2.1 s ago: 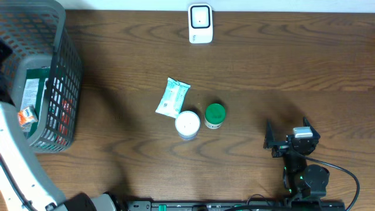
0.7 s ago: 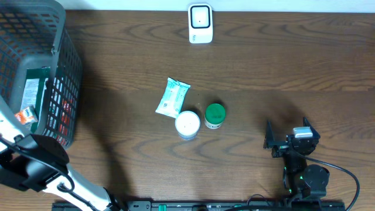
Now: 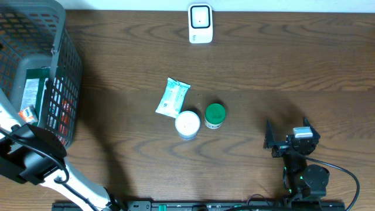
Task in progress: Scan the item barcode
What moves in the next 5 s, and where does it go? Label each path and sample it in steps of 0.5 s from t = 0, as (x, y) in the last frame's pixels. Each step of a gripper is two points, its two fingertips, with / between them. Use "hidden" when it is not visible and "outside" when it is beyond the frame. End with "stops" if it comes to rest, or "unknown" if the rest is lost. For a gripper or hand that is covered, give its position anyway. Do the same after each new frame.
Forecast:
small orange box: (27, 115) (27, 115) hidden hidden hidden (27, 115) hidden hidden hidden hidden (131, 63)
robot's left gripper: outside outside/(10, 80) (10, 113)/(19, 99) (19, 121)/(26, 105) (16, 121)/(24, 104) (6, 118)/(12, 95) (22, 129)/(25, 107) (18, 121)/(21, 109) outside (45, 63)/(56, 50) (155, 75)/(168, 73)

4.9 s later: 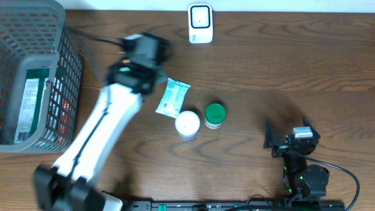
small orange box: (131, 63) hidden hidden hidden (199, 97) stops
green-lidded jar: (214, 116) (214, 116) (220, 126) stops
robot's left gripper: (139, 72)/(152, 68) (192, 93)/(203, 93) (193, 100)/(211, 103) (197, 89)/(213, 92) (174, 69)/(176, 69) (32, 43)/(49, 35) outside/(2, 48) (7, 78)/(38, 68) (23, 95)/(51, 86) (28, 102)/(55, 95) (30, 106)/(57, 99)

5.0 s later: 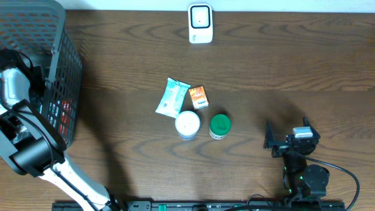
large green 3M packet: (39, 105) (39, 105) (39, 105) (35, 105) (31, 104) (28, 102) (26, 98) (28, 89) (40, 98) (40, 99) (37, 100)
robot's left gripper: (30, 106)/(57, 99) (30, 105)/(56, 99) (23, 98)/(52, 92) (31, 106)/(59, 101) (29, 104)/(47, 101) (21, 108)/(39, 105) (26, 104)/(27, 103) outside outside (19, 87)/(50, 81) (30, 101)/(56, 97)

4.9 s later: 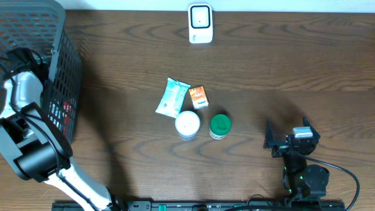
small orange box: (199, 97) (199, 97) (199, 97) (199, 97) (199, 97) (199, 97) (199, 97) (199, 97) (199, 97) (201, 99) (208, 102)
large green 3M packet: (39, 100) (33, 101) (27, 101) (24, 96) (11, 64) (5, 32) (61, 32) (124, 62) (149, 92) (155, 101) (167, 104)
light teal wipes packet: (173, 97) (173, 97) (173, 97) (173, 97) (173, 97) (173, 97) (173, 97) (173, 97) (173, 97) (178, 98) (188, 100)
white-lidded jar: (187, 125) (187, 125) (187, 125) (187, 125) (187, 125) (187, 125) (187, 125) (187, 125) (187, 125) (188, 126) (194, 129)
robot's left gripper: (30, 101)/(59, 96) (23, 104)/(44, 101) (11, 110)/(32, 105) (19, 106)/(21, 106) outside outside (61, 36)/(63, 35) (134, 73)/(135, 72) (150, 96)/(152, 96) (157, 102)/(158, 102) (173, 106)/(174, 106)

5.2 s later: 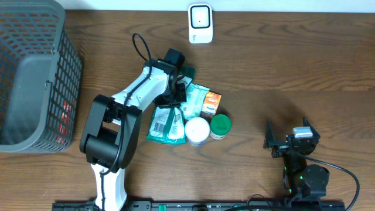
red stick sachet: (64, 122) (64, 122) hidden (64, 122) (64, 122) (64, 123) (63, 125) (61, 125) (57, 126) (56, 126) (51, 123)
robot's left gripper: (176, 106)/(177, 106) (167, 107)/(184, 105) (151, 87)/(173, 84) (42, 49)/(69, 35) outside/(16, 80) (28, 120)/(50, 107) (46, 117)/(64, 107) (46, 125)/(65, 115) (37, 115)/(52, 107) (39, 126)/(53, 118) (46, 126)/(49, 124)

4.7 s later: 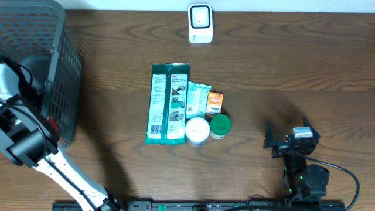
red stick sachet: (53, 126) (49, 122) (19, 97) (38, 48) (104, 33) (158, 55) (193, 80) (226, 86) (247, 99) (258, 119) (258, 119)
robot's left gripper: (40, 129)/(53, 121) (46, 123)/(47, 122) outside (21, 29)/(22, 28) (114, 24)/(114, 24) (164, 51)/(165, 52) (192, 79)/(192, 79) (234, 77)/(234, 77) (251, 97)/(253, 98) (235, 81)/(248, 84) (135, 50)/(160, 49)

